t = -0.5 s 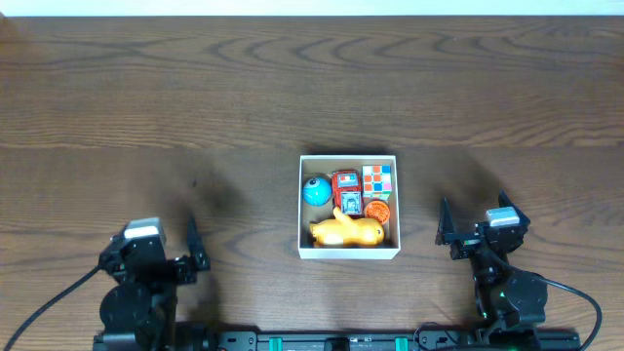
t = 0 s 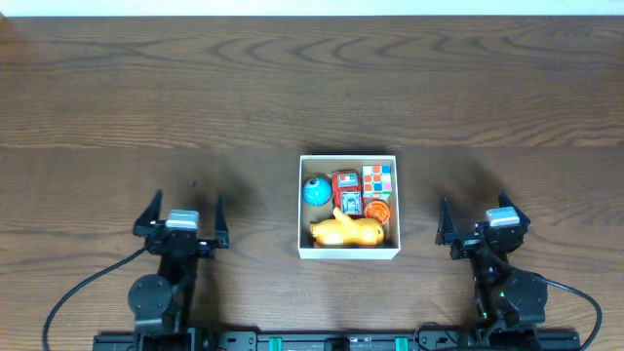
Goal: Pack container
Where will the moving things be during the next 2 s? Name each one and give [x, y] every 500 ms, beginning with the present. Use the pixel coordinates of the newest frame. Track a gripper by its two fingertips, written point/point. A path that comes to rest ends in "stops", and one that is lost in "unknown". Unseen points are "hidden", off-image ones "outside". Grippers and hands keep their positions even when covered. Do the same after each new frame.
left gripper: [160, 189]/[220, 194] [172, 191]/[228, 198] [174, 191]/[230, 198] stops

